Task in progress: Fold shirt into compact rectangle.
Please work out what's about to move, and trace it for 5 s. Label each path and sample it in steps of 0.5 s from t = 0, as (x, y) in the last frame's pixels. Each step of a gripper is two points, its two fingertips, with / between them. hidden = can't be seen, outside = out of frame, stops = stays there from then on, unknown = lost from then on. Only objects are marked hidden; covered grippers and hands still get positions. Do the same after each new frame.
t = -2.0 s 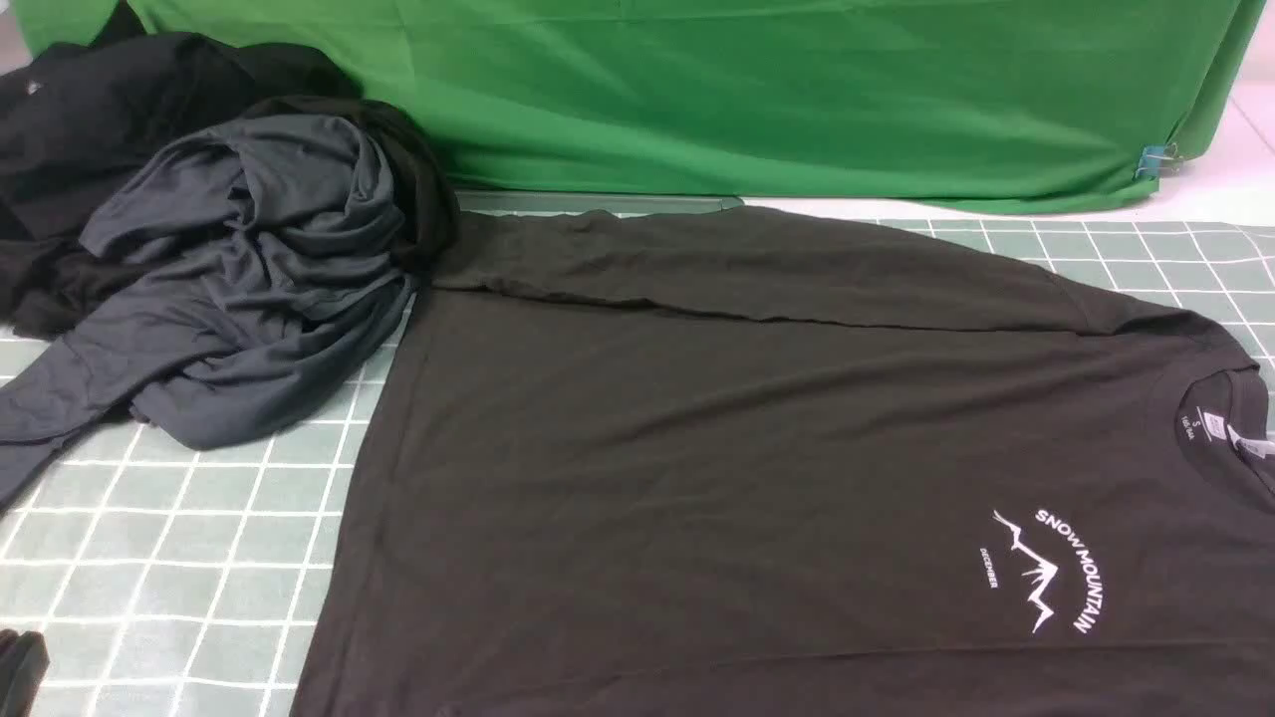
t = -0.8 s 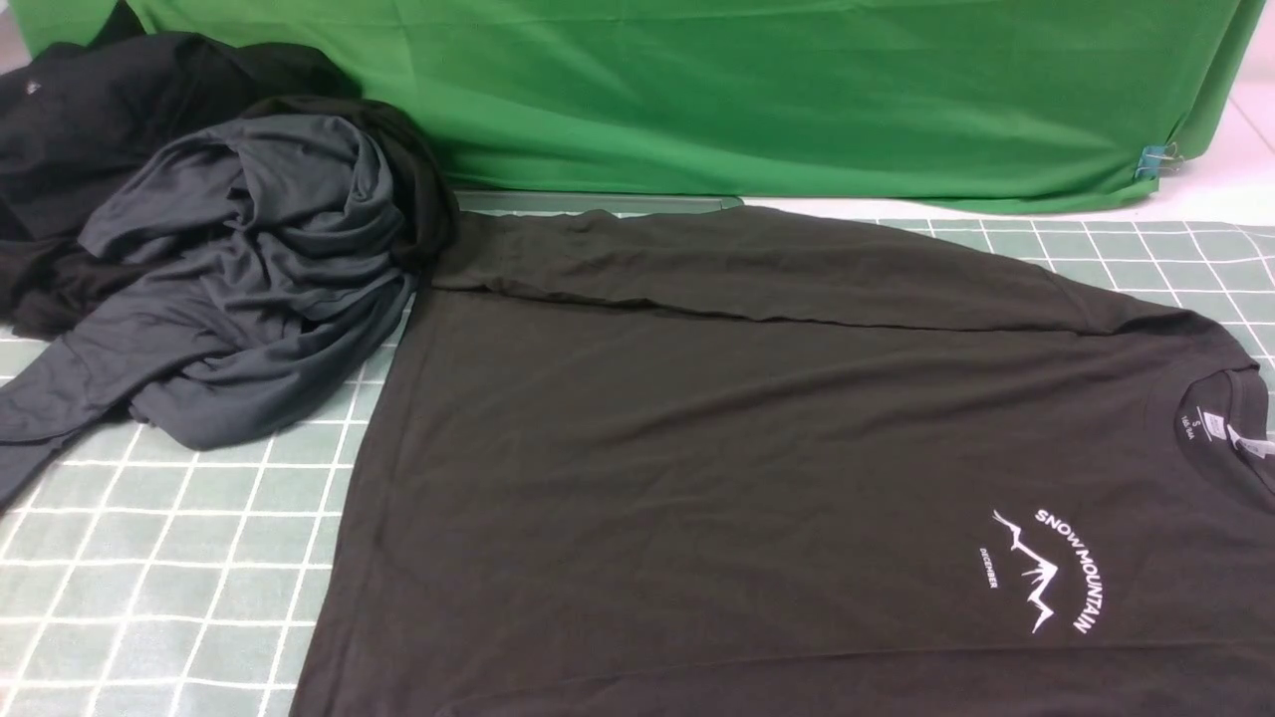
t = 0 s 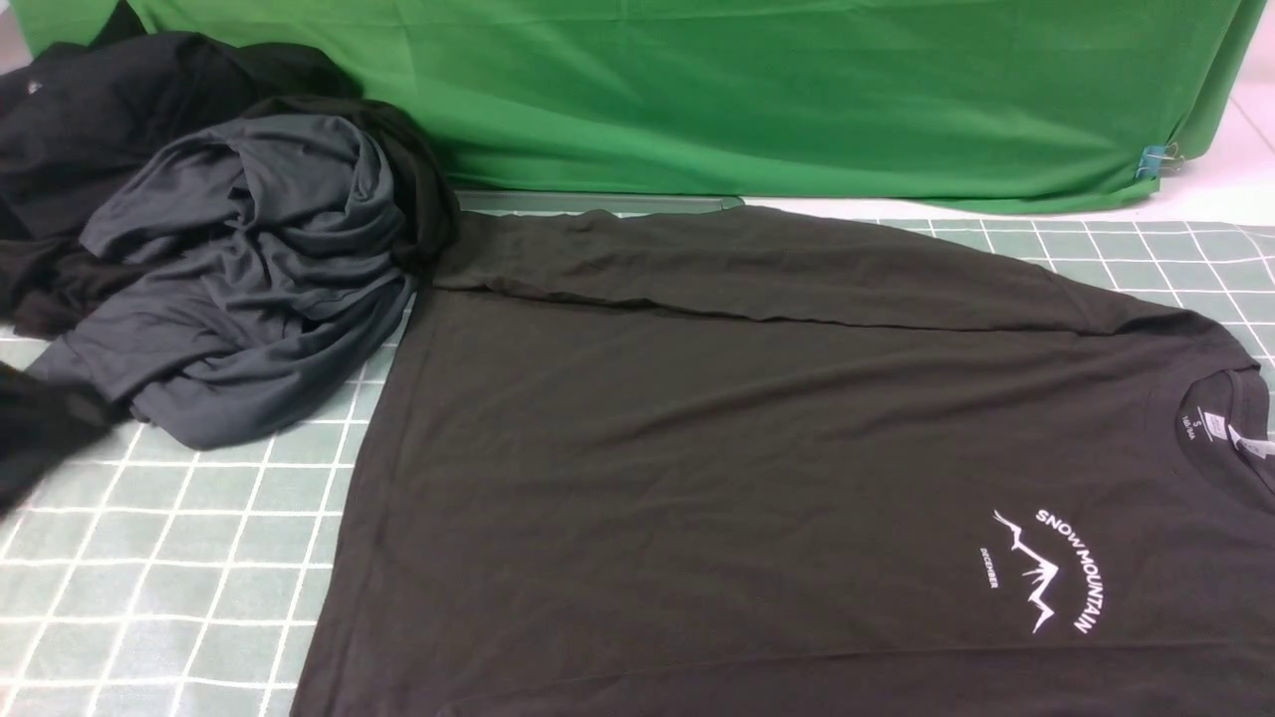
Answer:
robot's left gripper: (68, 406)/(74, 405) outside outside outside (466, 579)/(469, 581) (402, 268)/(405, 268) (409, 311)/(412, 312) (411, 313)/(414, 314) (423, 362)/(426, 363) (422, 373)/(426, 373) (380, 311)/(449, 313)
robot's right gripper: outside outside (1213, 503)/(1214, 503) (1202, 494)/(1206, 494) (1200, 494)/(1207, 494) (1167, 620)/(1179, 617) (933, 666)/(988, 619) (904, 650)/(924, 633) outside outside outside

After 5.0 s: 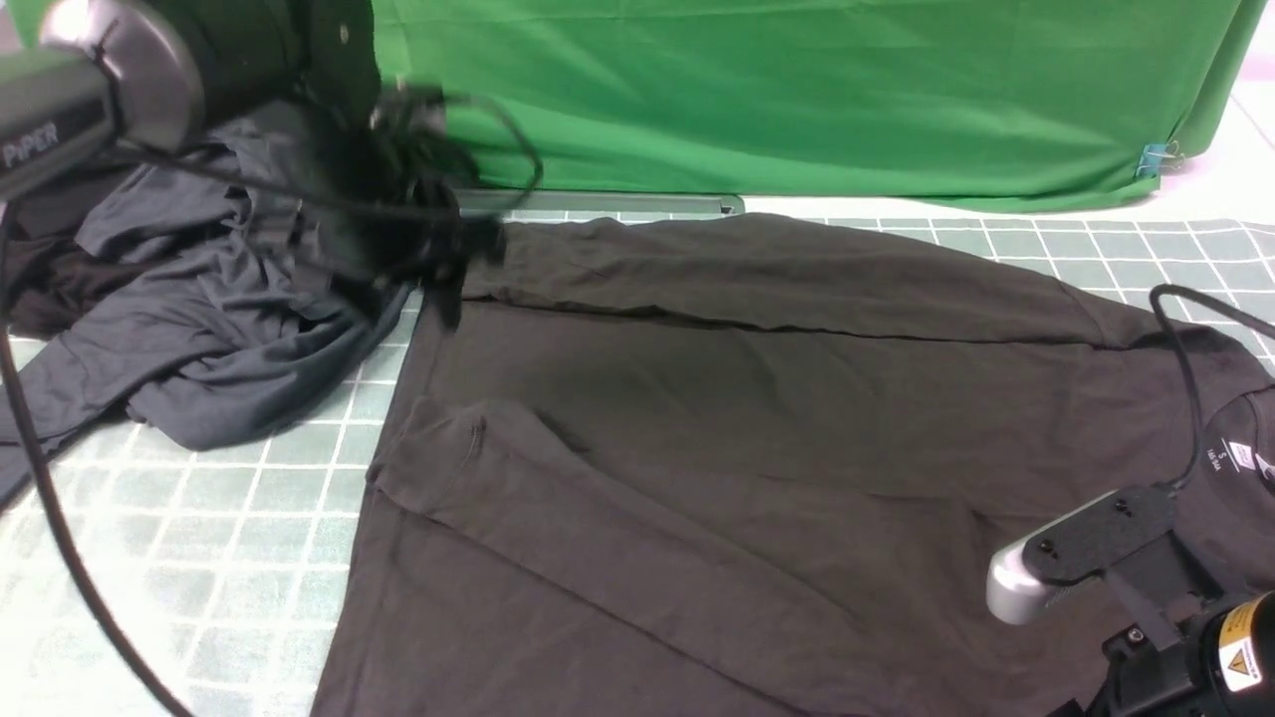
robot's left gripper: (380, 311)/(449, 313) (426, 260)/(483, 252) (439, 277)/(483, 271) (467, 275)/(471, 275) (493, 231)/(498, 231) (426, 298)/(431, 298) (400, 478)/(406, 478) (367, 510)/(408, 514) outside outside outside
robot's right gripper: outside outside outside outside outside outside outside/(1093, 709) outside/(1088, 702) outside outside outside

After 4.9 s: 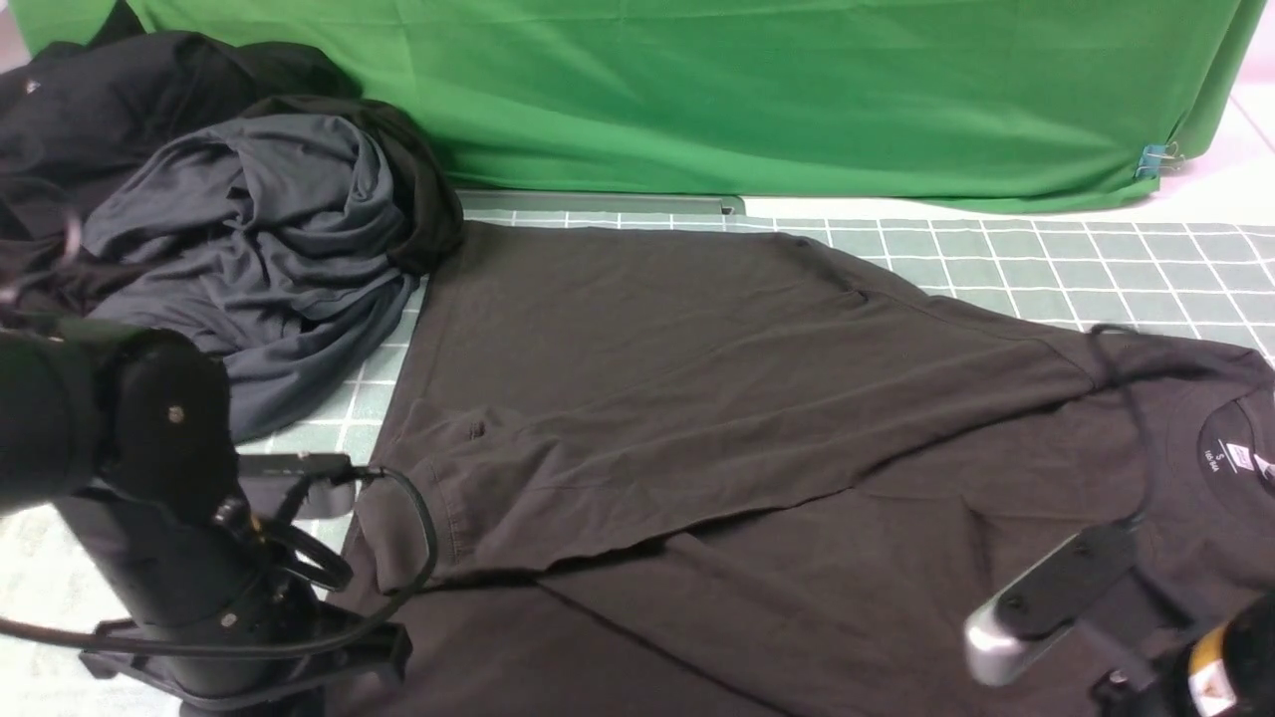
dark long-sleeved shirt: (799, 502) (802, 517) (803, 515) (794, 444) (794, 403) stops
robot's left gripper: outside outside (268, 604)/(272, 603) (341, 283)/(344, 282) (406, 240)/(409, 239) (371, 209)/(423, 199) (434, 220)/(436, 220) (491, 456)/(491, 456) (492, 463)/(493, 463) (493, 466)/(494, 466) (494, 426)/(495, 427)
robot's right gripper: outside outside outside (1030, 339)/(1034, 336) (928, 306)/(932, 305) (890, 265)/(932, 250) (1211, 311)/(1212, 311) (1208, 415)/(1273, 417) (1218, 458)/(1223, 458) (1242, 393)/(1251, 392) outside

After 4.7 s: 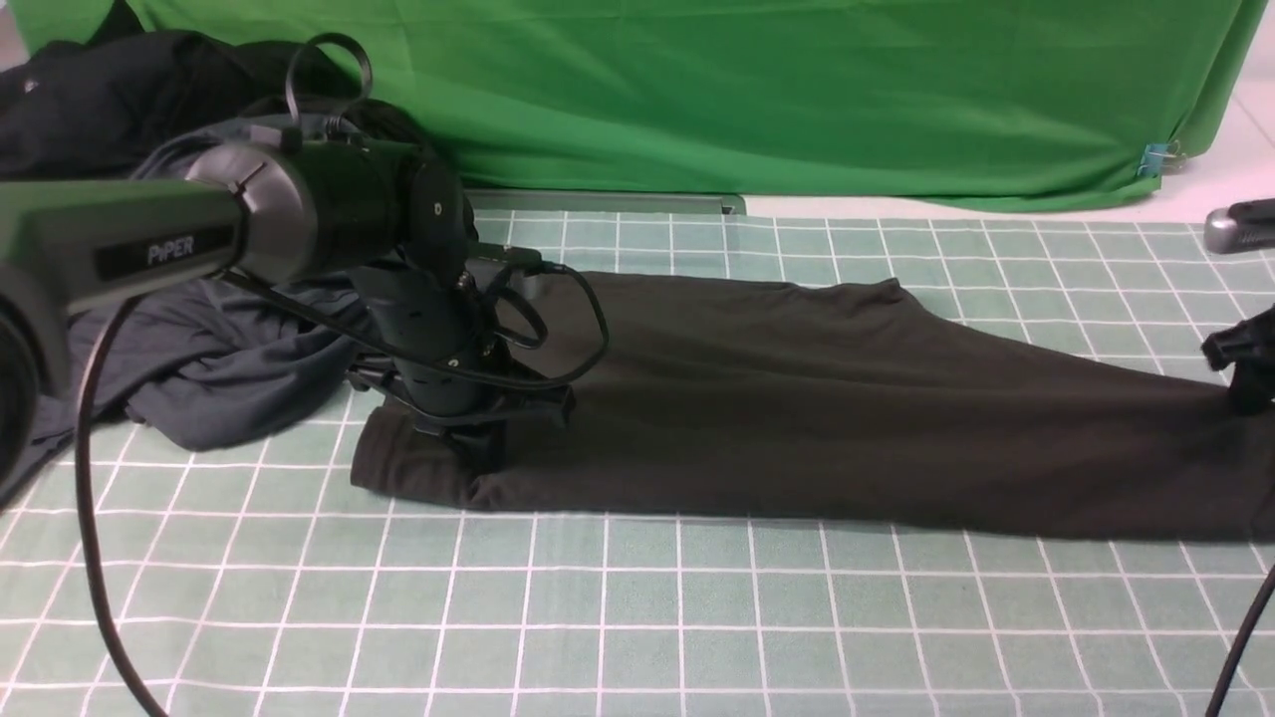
dark long-sleeved shirt: (801, 408) (801, 408) (801, 408) (813, 408) (845, 408) (777, 407) (709, 407) (669, 406) stops
robot's left gripper: (493, 465)/(494, 465) (496, 412)/(497, 413) (486, 460)/(487, 460) (481, 460)/(482, 460) (402, 361)/(403, 362) (381, 360)/(382, 360) (396, 357)/(397, 357) (366, 342)/(367, 342) (377, 333)/(378, 333) (447, 354)/(499, 343) (466, 368)/(468, 368)
robot's right gripper: (1242, 401)/outside outside (1269, 470)/outside outside outside (1066, 260)/(1071, 261) (622, 290)/(627, 290) (472, 384)/(484, 385) (543, 229)/(598, 225) (826, 211)/(827, 211) (838, 232)/(840, 231)

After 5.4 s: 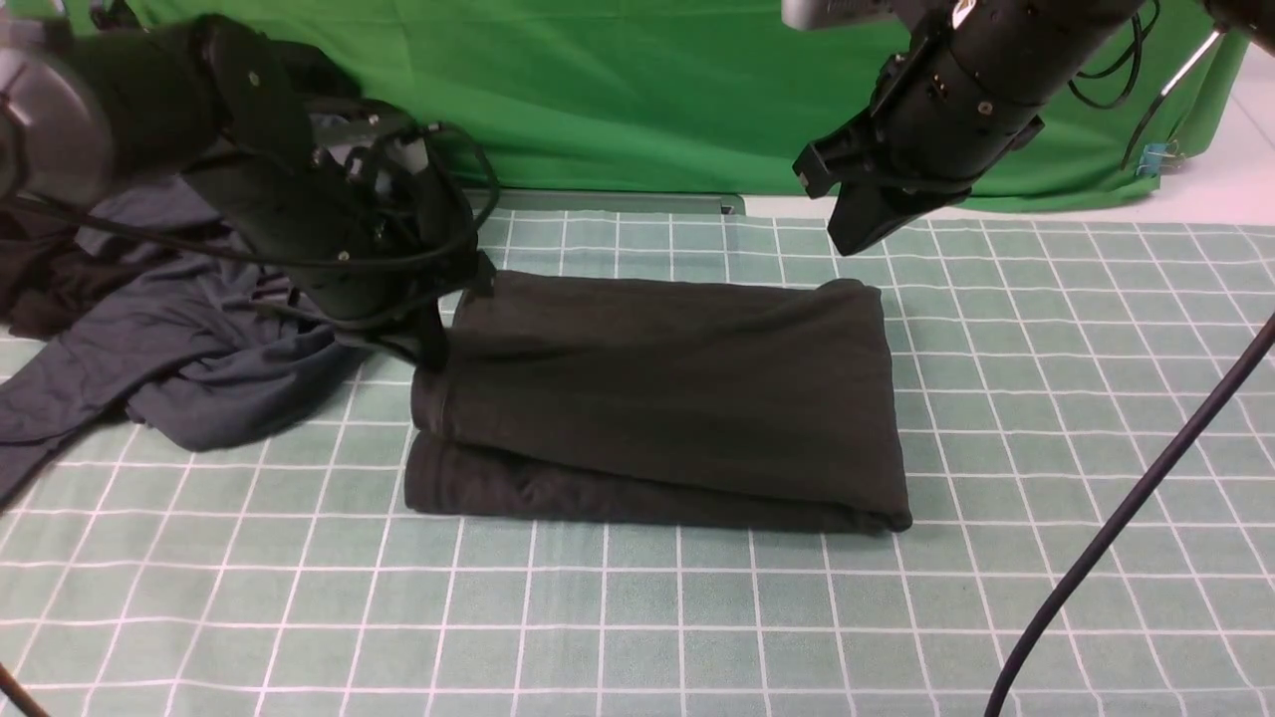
robot's left gripper: (436, 354)/(439, 354) (387, 308)/(443, 303) (487, 436)/(487, 436) (455, 358)/(456, 358) (221, 241)/(222, 241) (5, 504)/(6, 504) outside outside outside (15, 656)/(18, 656) (14, 656)/(16, 656)
robot's right gripper: (838, 232)/(841, 231) (841, 254)/(846, 253) (849, 470)/(853, 468) (949, 372)/(949, 372) outside outside outside outside outside outside outside

